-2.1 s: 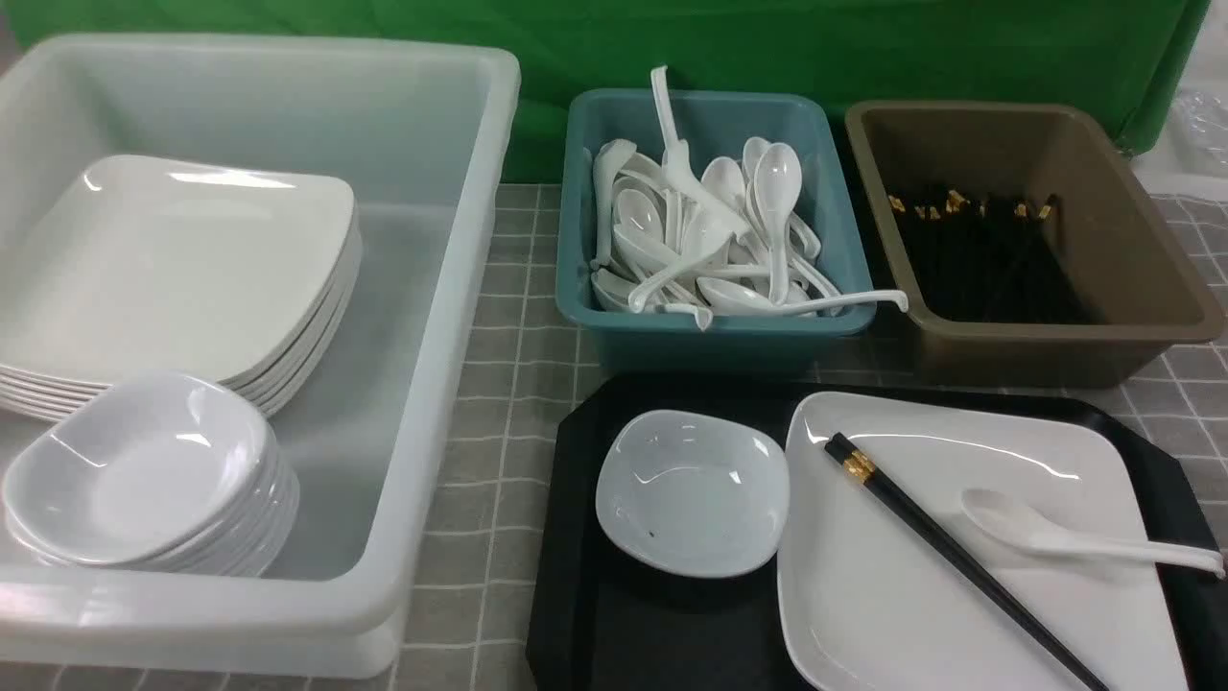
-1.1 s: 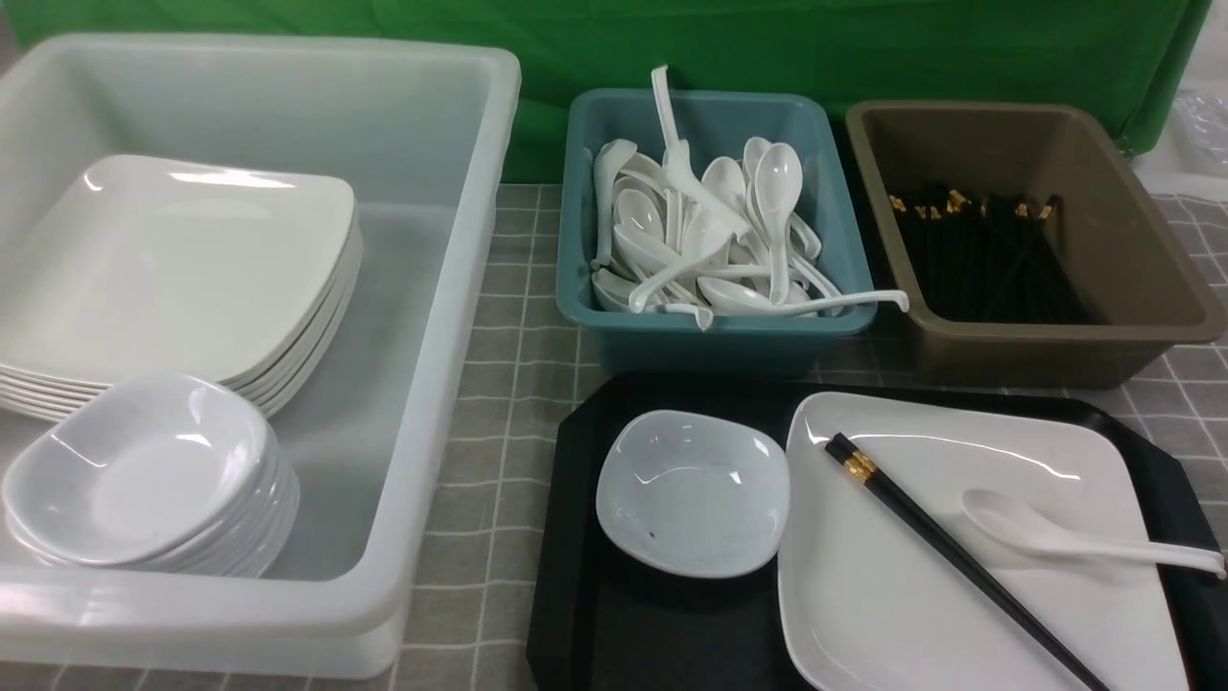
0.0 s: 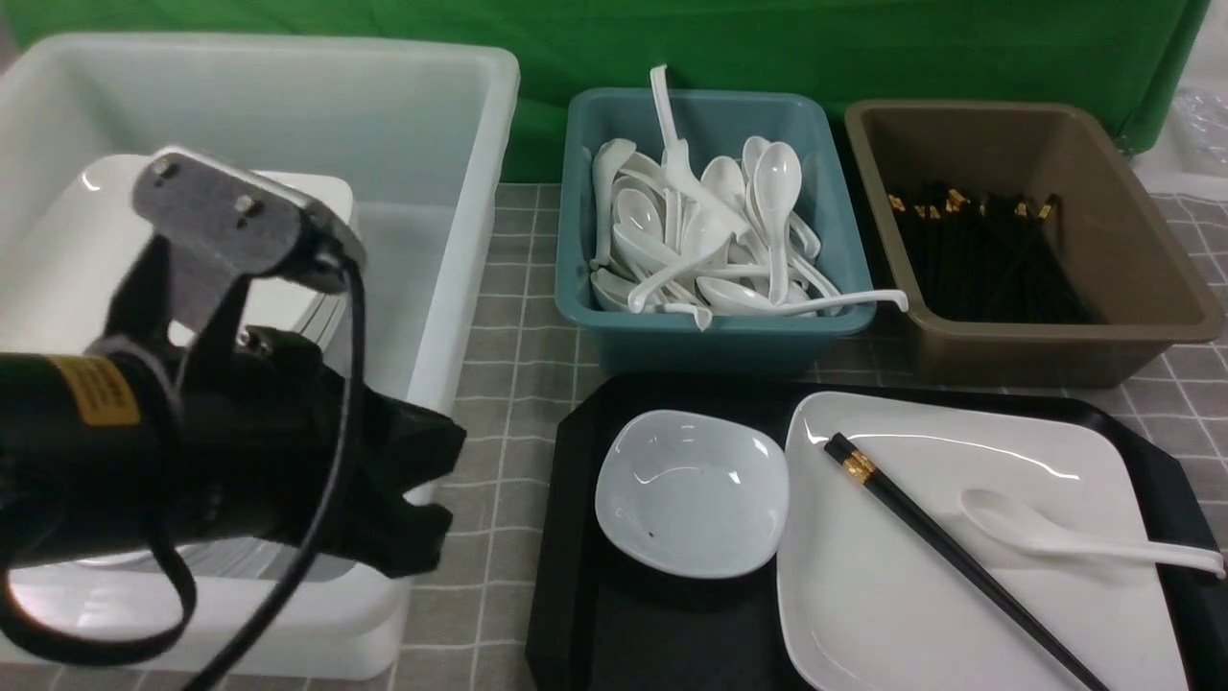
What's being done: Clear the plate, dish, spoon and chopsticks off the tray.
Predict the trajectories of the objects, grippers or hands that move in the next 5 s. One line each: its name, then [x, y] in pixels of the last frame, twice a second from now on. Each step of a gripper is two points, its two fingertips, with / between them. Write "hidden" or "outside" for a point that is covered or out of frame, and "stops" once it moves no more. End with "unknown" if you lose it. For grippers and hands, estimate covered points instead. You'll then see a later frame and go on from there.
white soup spoon: [1082, 534] [1082, 534] [1082, 534] [1083, 535] [1085, 544] [1092, 556] [904, 296] [743, 148] [701, 228] [693, 244] [693, 244]
robot's left gripper: [453, 442]/[455, 443] [443, 457]/[445, 459] [414, 484]/[416, 486] [287, 514]/[289, 517] [282, 520]/[283, 523] [282, 524]/[284, 528] [289, 514]/[291, 517] [271, 352]/[273, 355] stops
robot's right gripper: outside outside [1133, 426]/[1161, 409] [1073, 508]/[1126, 461] [1062, 542]/[1095, 490] [1077, 548]/[1087, 530] [898, 376]/[913, 360] [722, 82]/[790, 67] [936, 420]/[985, 387] [928, 547]/[982, 512] [935, 553]/[963, 535]

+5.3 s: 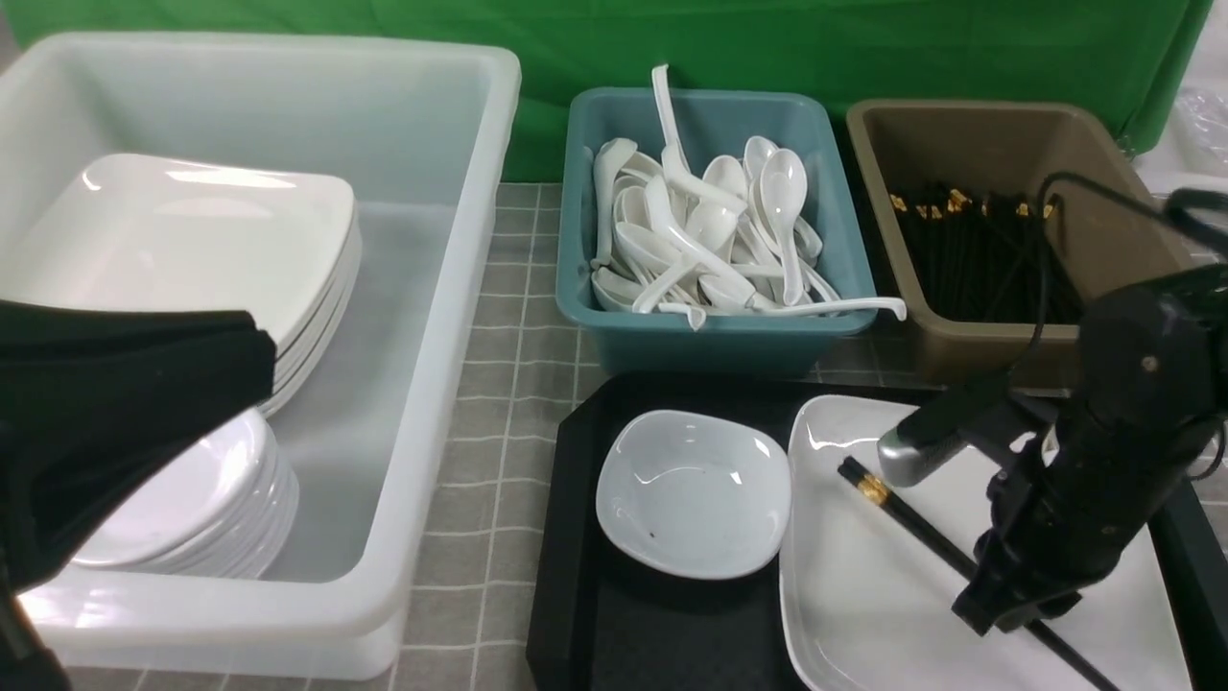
black chopsticks with gold bands: [982, 578] [1040, 217] [1027, 237] [1021, 263] stops
white square plate: [977, 549] [977, 549] [977, 549] [977, 549] [977, 549] [977, 549] [984, 547] [924, 523] [714, 438] [397, 296] [149, 187]
robot's left gripper: [269, 351]/[271, 354] [208, 174]/[211, 176] [235, 230]/[238, 233] [264, 350]/[266, 353] [283, 408]/[285, 411] [286, 420]/[288, 423] [285, 423]/[287, 426] [281, 422]/[283, 425] outside outside outside
robot's right gripper: [964, 566]/[977, 555] [1047, 106]/[1067, 105] [1052, 106]/[1111, 110] [908, 517]/[957, 491] outside/[833, 664] [735, 665]/[800, 616] [768, 656]/[793, 632] [818, 538]/[829, 528] [540, 129]/[552, 113] [91, 20]/[94, 2] [174, 210]/[173, 198]

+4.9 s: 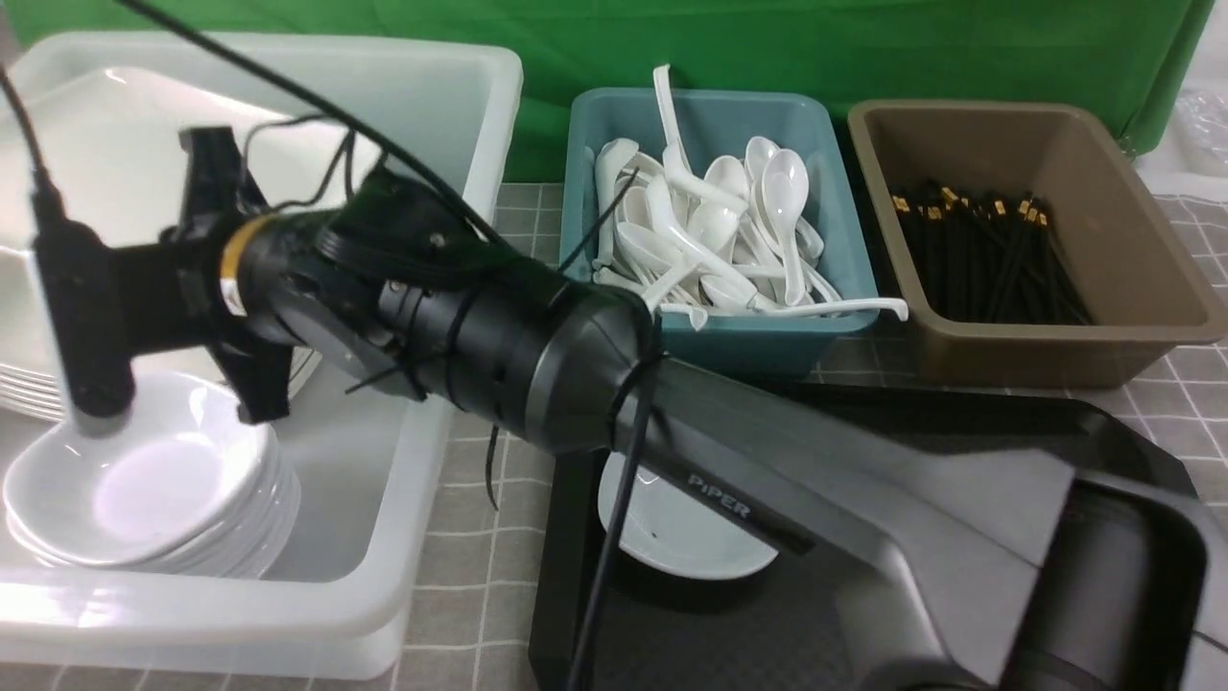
white square plate: [144, 182] [169, 207] [169, 239] [169, 265] [169, 265] [169, 265] hidden hidden hidden [169, 265] [169, 265]
small white dish: [693, 493] [693, 493] [693, 493] [693, 493] [693, 493] [693, 493] [691, 456] [689, 419] [550, 372] [184, 427] [127, 456]
robot's left gripper: outside outside outside outside [261, 491]/[263, 494] [699, 546]/[700, 547] [763, 524]/[808, 578] [783, 556]/[797, 575] [731, 398]/[735, 403] [205, 484]/[208, 488] [159, 449]/[200, 491]
robot's right gripper: [150, 199]/[149, 187] [188, 237]/[187, 225] [174, 271]/[173, 192] [228, 198]/[244, 91] outside outside outside outside outside outside outside

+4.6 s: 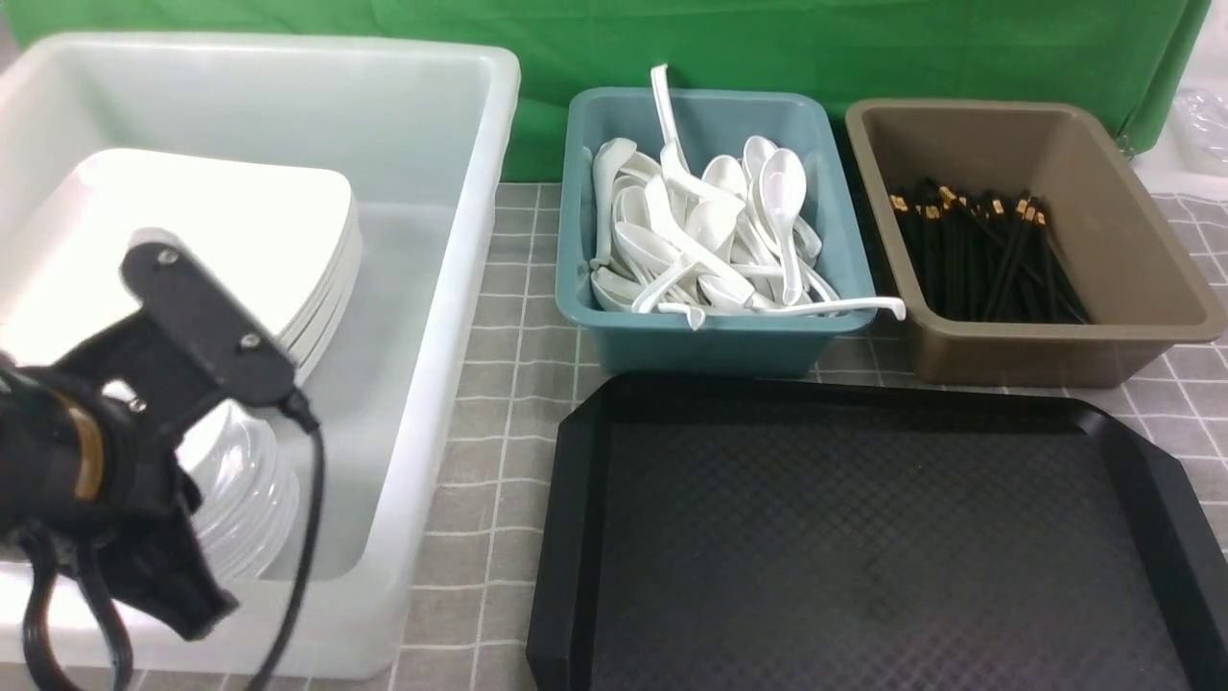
robot's left gripper: [178, 503]/[182, 507] [158, 433]/[215, 492] [173, 354]/[197, 372] [164, 505]/[166, 506] [242, 641]/[244, 643] outside outside outside [242, 658]/[243, 660] [4, 605]/[7, 605] [4, 605]/[6, 605]

